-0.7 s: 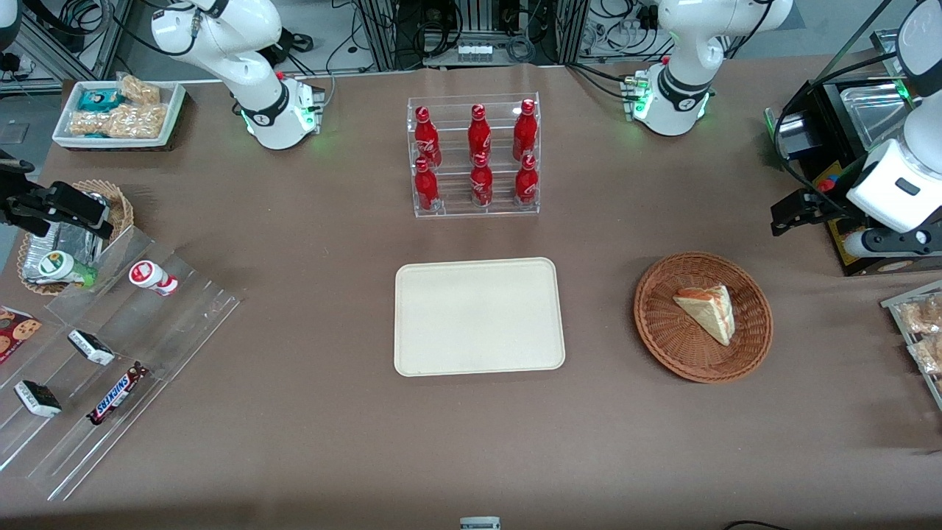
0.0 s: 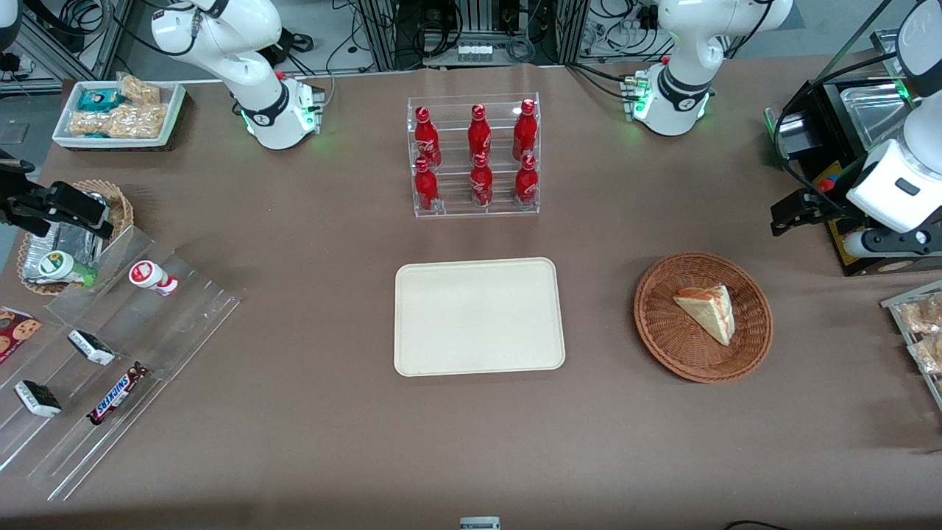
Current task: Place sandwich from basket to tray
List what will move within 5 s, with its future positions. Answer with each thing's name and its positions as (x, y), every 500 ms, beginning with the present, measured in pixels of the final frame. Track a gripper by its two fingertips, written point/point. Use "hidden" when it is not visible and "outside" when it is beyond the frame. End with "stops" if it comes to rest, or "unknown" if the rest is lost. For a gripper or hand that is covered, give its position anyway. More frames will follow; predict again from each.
triangular sandwich: (709, 312) (709, 312) (709, 312) (709, 312) (709, 312) (700, 313) (651, 319) (544, 327) (490, 328) (484, 326) (480, 325)
gripper: (776, 231)/(836, 229) (760, 238)/(817, 237) (721, 271)/(769, 270) (710, 290)/(748, 275) (711, 317)/(732, 288) (706, 308)/(714, 295) (654, 310)/(659, 306) (532, 317)/(538, 315) (481, 308)/(487, 307) (471, 311)/(493, 309) (500, 296)/(547, 289)

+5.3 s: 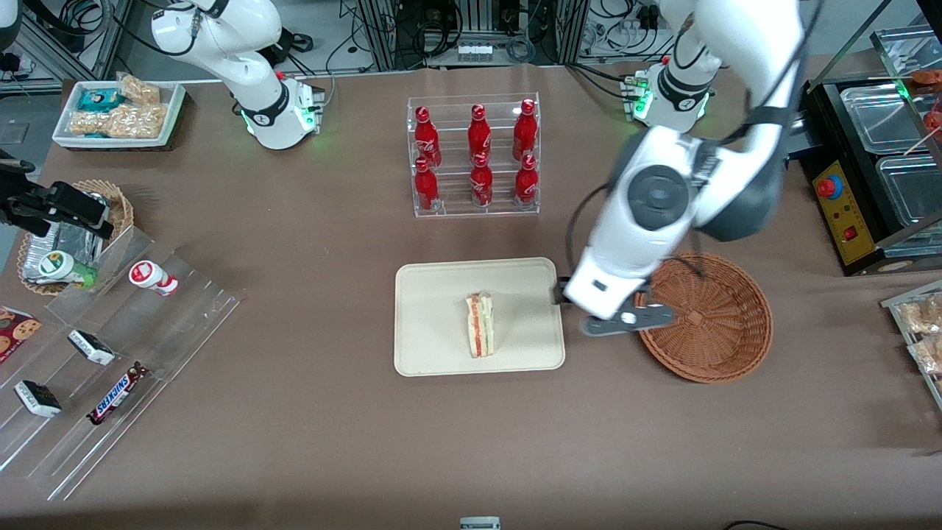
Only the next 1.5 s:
gripper: (569, 304)/(618, 297) (680, 277)/(733, 276) (750, 245)/(807, 250) (776, 224)/(839, 230)

